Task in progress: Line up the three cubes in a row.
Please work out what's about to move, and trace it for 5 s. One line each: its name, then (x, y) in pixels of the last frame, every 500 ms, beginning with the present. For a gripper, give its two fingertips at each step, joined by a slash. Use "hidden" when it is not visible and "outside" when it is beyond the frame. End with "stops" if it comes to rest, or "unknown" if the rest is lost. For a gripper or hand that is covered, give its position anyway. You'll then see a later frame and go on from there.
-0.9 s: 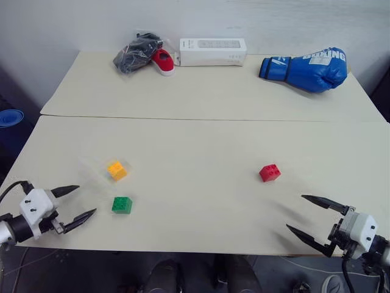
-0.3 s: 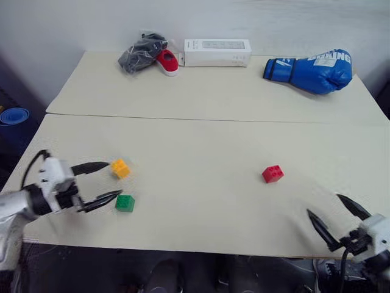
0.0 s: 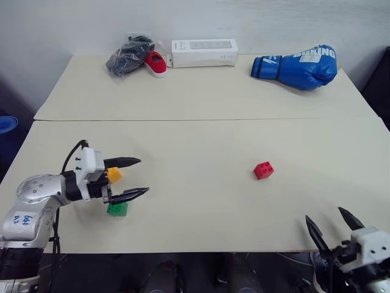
red toy brick: (263, 170) (267, 171) (265, 173) (259, 186) (250, 190) (248, 190) (248, 190) (248, 190) (253, 191) stops
green toy brick: (118, 208) (119, 207) (119, 206) (119, 206) (119, 206) (119, 206) (119, 205) (119, 205) (175, 190) (204, 185) (207, 186)
yellow toy brick: (112, 174) (114, 172) (115, 172) (115, 172) (115, 172) (115, 172) (115, 172) (115, 172) hidden (122, 167) (122, 167)
left gripper: (141, 161)/(150, 188) (151, 164)/(159, 191) (147, 167)/(156, 195) (149, 171)/(156, 199) (137, 168)/(145, 197) (121, 174)/(129, 200) (125, 184)/(128, 206) (128, 193)/(128, 211) (181, 182)/(182, 200) (209, 178)/(210, 194) (218, 175)/(217, 200)
right gripper: (338, 207)/(306, 215) (289, 167)/(263, 175) (267, 163)/(253, 171) (251, 177)/(250, 191) (240, 174)/(244, 200) (246, 173)/(249, 205) (253, 178)/(253, 212) (259, 182)/(256, 218) (287, 177)/(277, 210) (295, 180)/(282, 211) (295, 177)/(280, 209)

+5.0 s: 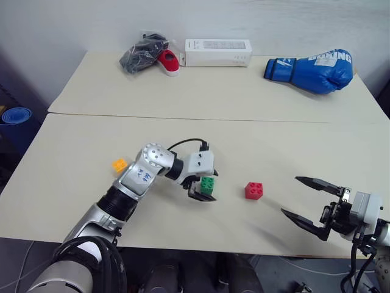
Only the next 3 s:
yellow toy brick: (122, 167) (120, 167) (122, 167) (117, 170) (132, 173) (151, 177) (161, 179)
left gripper: (218, 175)/(217, 200) (150, 142)/(154, 173) (42, 188)/(63, 201) (94, 166)/(109, 183) (126, 165)/(135, 182) (151, 169)/(155, 185) (165, 172)/(166, 187)
right gripper: (295, 177)/(280, 209) (274, 167)/(261, 201) (250, 173)/(243, 209) (253, 174)/(244, 209) (257, 176)/(247, 210) (262, 178)/(250, 212) (266, 178)/(254, 212)

